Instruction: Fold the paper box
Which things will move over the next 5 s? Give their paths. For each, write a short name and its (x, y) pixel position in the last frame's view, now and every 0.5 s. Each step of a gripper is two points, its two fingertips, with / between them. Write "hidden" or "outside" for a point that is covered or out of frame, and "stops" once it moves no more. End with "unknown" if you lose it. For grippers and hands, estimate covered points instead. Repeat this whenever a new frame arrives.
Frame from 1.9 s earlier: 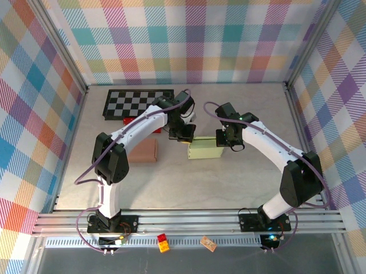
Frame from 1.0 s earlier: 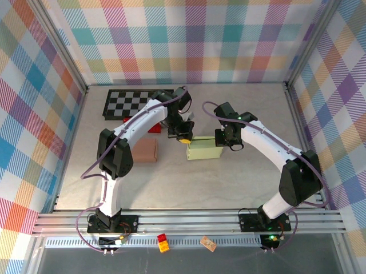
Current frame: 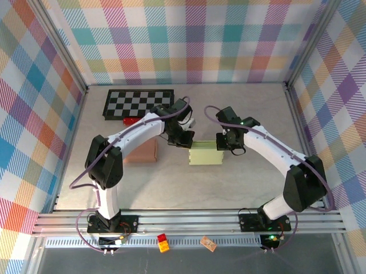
robot's left gripper: (189, 148)/(189, 148) (191, 153)/(191, 153) (193, 154)/(193, 154) (194, 155)/(194, 155) (194, 154)/(194, 154) (194, 154)/(194, 154) (190, 154)/(197, 156) (191, 145)/(199, 144) (192, 151)/(198, 150) stops
robot's right gripper: (223, 146)/(224, 146) (219, 150)/(227, 151) (214, 153)/(229, 160) (222, 145)/(232, 159) (225, 143)/(231, 156) (226, 145)/(231, 156) (226, 148)/(231, 158) (226, 149)/(231, 158) (226, 149)/(231, 159) (226, 149)/(231, 158) (228, 140)/(233, 156)

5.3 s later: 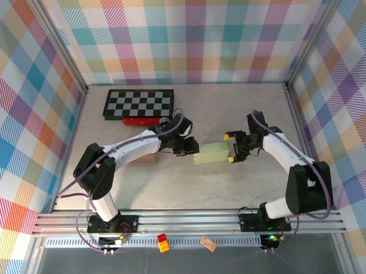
light green paper box: (211, 153) (210, 151) (205, 145) (199, 140) stops
robot's left gripper: (194, 152)/(197, 152) (192, 153)/(197, 152) (178, 138)/(186, 136) (167, 134)/(174, 132) (156, 132)/(165, 130) (121, 141)/(142, 135) (105, 147)/(126, 138) (102, 148)/(124, 142) (105, 141)/(125, 137) (109, 136)/(129, 132) (112, 137)/(131, 134)
robot's right gripper: (225, 141)/(229, 158) (221, 141)/(223, 152) (213, 133)/(216, 140) (210, 127)/(217, 138) (231, 123)/(249, 133) (242, 143)/(262, 143) (234, 134)/(253, 133) (242, 135)/(262, 134) (241, 134)/(260, 134) (243, 130)/(261, 131) (243, 130)/(262, 131)

